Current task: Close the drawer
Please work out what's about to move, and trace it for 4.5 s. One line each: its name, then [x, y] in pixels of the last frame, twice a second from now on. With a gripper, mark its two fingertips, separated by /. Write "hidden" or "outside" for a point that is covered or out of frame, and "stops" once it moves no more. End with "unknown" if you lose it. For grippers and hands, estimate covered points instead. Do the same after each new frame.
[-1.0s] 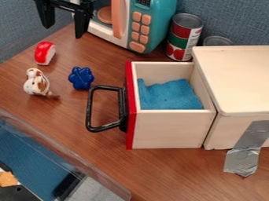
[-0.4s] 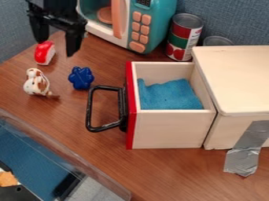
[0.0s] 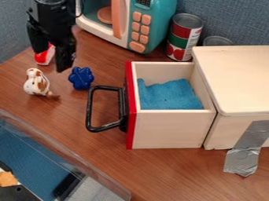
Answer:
wooden drawer with red front and black handle: [165, 105] [165, 105] [165, 105] [165, 105] [165, 105] [170, 105] [176, 105] [193, 105] [217, 104] [237, 104]
black robot gripper: [40, 53]/[61, 72] [43, 68]/[52, 92] [43, 83]/[46, 112] [44, 94]/[47, 125] [54, 101]/[57, 132] [67, 105]/[70, 134] [80, 108]/[84, 136] [99, 106]/[104, 130] [120, 99]/[128, 120] [137, 93]/[148, 111]

